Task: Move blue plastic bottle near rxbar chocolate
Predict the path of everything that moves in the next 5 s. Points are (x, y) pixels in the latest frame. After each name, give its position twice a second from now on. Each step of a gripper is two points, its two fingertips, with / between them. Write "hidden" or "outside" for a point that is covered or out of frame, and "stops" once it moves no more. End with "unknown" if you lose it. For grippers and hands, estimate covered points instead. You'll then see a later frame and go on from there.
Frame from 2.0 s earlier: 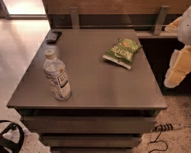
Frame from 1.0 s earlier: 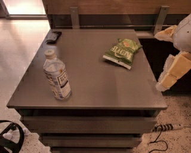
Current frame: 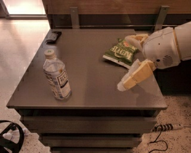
clear plastic bottle with blue label: (58, 76) (58, 76) (58, 76) (58, 76) (58, 76) (58, 76) (58, 76) (57, 76) (56, 74) (55, 73) (55, 65)
robot gripper: (120, 88)/(126, 38) (101, 85)/(111, 39) (89, 85)/(99, 40) (82, 88)/(93, 44) (74, 92)/(86, 50) (67, 95)/(79, 53) (60, 95)/(73, 54) (54, 90)/(65, 58) (53, 86)/(62, 61) (51, 83)/(59, 63) (51, 74)/(58, 58)

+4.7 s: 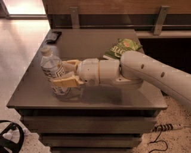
clear plastic bottle with blue label: (55, 72) (55, 62) (55, 51) (57, 38) (59, 24) (60, 22) (62, 20) (64, 23) (65, 23) (67, 22) (70, 23)
robot gripper: (51, 82)/(58, 64) (51, 71)/(58, 54) (51, 60)/(58, 45) (53, 45)/(60, 31) (55, 30)/(61, 18) (57, 28)/(63, 17) (58, 26)/(64, 16) (60, 29)/(66, 20) (61, 28)/(67, 20) (63, 27)/(69, 19) (65, 27)/(71, 20)

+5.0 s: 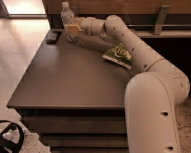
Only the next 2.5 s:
clear plastic bottle with blue label: (70, 23) (68, 24) (67, 25) (65, 25) stops
robot gripper: (65, 27)/(71, 20) (64, 28)/(70, 21) (62, 29)/(69, 22) (61, 31)/(68, 23) (60, 32)/(67, 24) (60, 32)/(67, 25)

